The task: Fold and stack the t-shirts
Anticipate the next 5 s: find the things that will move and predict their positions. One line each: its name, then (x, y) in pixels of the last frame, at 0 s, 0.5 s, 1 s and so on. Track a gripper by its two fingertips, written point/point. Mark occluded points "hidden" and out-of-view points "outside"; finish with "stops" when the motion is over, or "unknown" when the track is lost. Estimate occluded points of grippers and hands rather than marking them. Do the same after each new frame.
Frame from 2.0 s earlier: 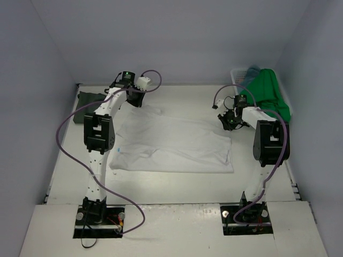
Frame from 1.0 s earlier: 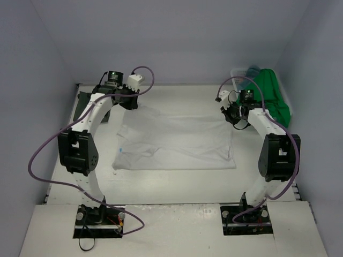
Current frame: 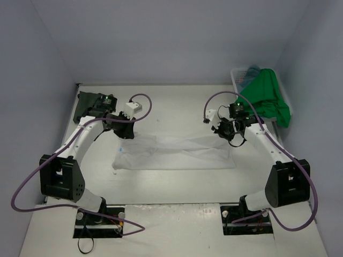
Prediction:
white t-shirt: (174, 153) (174, 145) (174, 146) (174, 150) (174, 152) (173, 154) (171, 156) (170, 157) (170, 157) stops
robot's left gripper: (133, 138)/(133, 138) (132, 121)/(132, 121) (134, 122)/(134, 122) (131, 119)/(131, 119) (135, 132)/(135, 132) (132, 147)/(132, 147) (132, 158)/(132, 158) (130, 163)/(130, 163) (128, 164)/(129, 166) (125, 169)/(126, 171) (126, 163)/(126, 164)
robot's right gripper: (221, 136)/(221, 136) (222, 120)/(222, 120) (222, 122)/(222, 122) (224, 126)/(224, 126) (226, 136)/(226, 136) (225, 149)/(226, 147) (222, 159)/(223, 155) (222, 161)/(223, 159) (223, 164)/(223, 162) (224, 162)/(225, 160) (226, 161)/(226, 158)

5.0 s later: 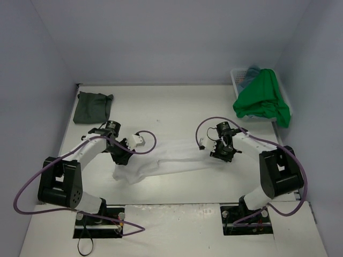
white t-shirt: (167, 158) (168, 158) (171, 154) (172, 150) (171, 147) (169, 140) (172, 140) stops
robot's left gripper: (126, 163)/(126, 164) (127, 162)/(128, 163) (127, 157)/(127, 157) (126, 154)/(126, 155) (131, 143)/(131, 143) (137, 118)/(137, 119) (139, 111)/(139, 112) (135, 90)/(135, 90) (141, 127)/(141, 127) (150, 116)/(150, 116) (149, 119)/(149, 119)
robot's right gripper: (226, 161)/(226, 158) (228, 158)/(229, 155) (229, 145)/(231, 141) (223, 146)/(224, 143) (220, 151)/(220, 151) (211, 162)/(211, 162) (203, 169)/(203, 165) (197, 149)/(197, 149) (185, 140)/(185, 140) (186, 144)/(186, 144) (190, 145)/(190, 145)

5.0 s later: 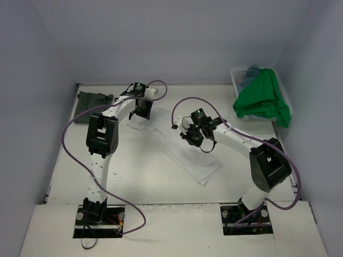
robot's left gripper: (149, 119)/(149, 119) (151, 118)/(151, 118) (164, 114)/(164, 114) (168, 112)/(175, 115) (147, 87)/(155, 90) (133, 117)/(141, 122) (129, 119)/(138, 125) (131, 122)/(139, 127) (131, 121)/(139, 126) (130, 121)/(138, 126) (128, 120)/(136, 125)
robot's right gripper: (190, 144)/(190, 144) (189, 154)/(189, 154) (182, 163)/(182, 163) (180, 163)/(181, 161) (182, 149)/(183, 145) (191, 179)/(190, 167) (190, 194)/(187, 182) (185, 193)/(183, 186) (182, 192)/(181, 188) (180, 189)/(180, 189) (174, 166)/(174, 166)

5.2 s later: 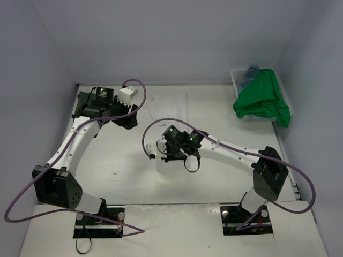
white t-shirt: (173, 131) (172, 128) (172, 125) (172, 120) (172, 118) (172, 118) (172, 118) (172, 118) (172, 118) (171, 117) (170, 115)
robot's right gripper: (174, 156)/(174, 155) (172, 136)/(172, 136) (175, 131)/(175, 131) (176, 128)/(177, 121) (178, 121)/(182, 114) (177, 111)/(181, 106) (181, 147)/(183, 137) (180, 155)/(181, 144) (178, 152)/(179, 141) (175, 145)/(177, 135) (174, 143)/(174, 138)

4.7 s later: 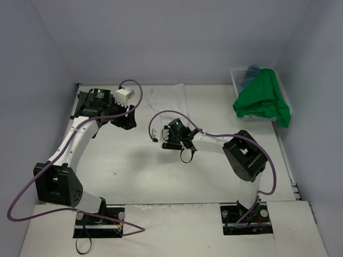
white t-shirt: (170, 116) (171, 117) (176, 127) (180, 131) (181, 134) (183, 137) (189, 148) (188, 149) (186, 148) stops
robot's left gripper: (127, 122)/(135, 126) (127, 121)/(135, 125) (132, 120)/(140, 124) (165, 126)/(165, 126) (169, 128)/(169, 128) (176, 135)/(176, 135) (179, 148)/(179, 148) (180, 154)/(180, 154) (176, 144)/(176, 144) (170, 126)/(170, 126) (167, 136)/(167, 136)
robot's right gripper: (175, 144)/(176, 135) (177, 147)/(177, 144) (185, 152)/(185, 152) (187, 154)/(187, 154) (188, 154)/(188, 154) (188, 148)/(188, 148) (189, 137)/(189, 137) (187, 132)/(187, 132) (185, 132)/(185, 132) (185, 133)/(185, 133) (187, 134)/(187, 134)

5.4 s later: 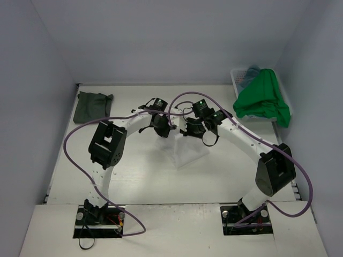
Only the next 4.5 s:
white t-shirt: (184, 147) (186, 147) (187, 148) (188, 148) (188, 147) (188, 145) (188, 138) stops
robot's left gripper: (168, 137)/(168, 137) (174, 140)/(174, 140) (180, 144)/(180, 144) (172, 137)/(172, 137) (159, 118)/(160, 119) (161, 124)/(161, 124) (159, 123)/(159, 123) (164, 125)/(164, 125) (166, 124)/(166, 124) (167, 124)/(167, 124)
robot's right gripper: (188, 135)/(188, 135) (187, 133)/(187, 133) (184, 132)/(184, 132) (181, 133)/(181, 133) (179, 133)/(179, 133) (178, 130)/(180, 125) (183, 122)/(187, 116) (197, 105)/(197, 105) (199, 118)/(199, 118) (203, 118)/(203, 118)

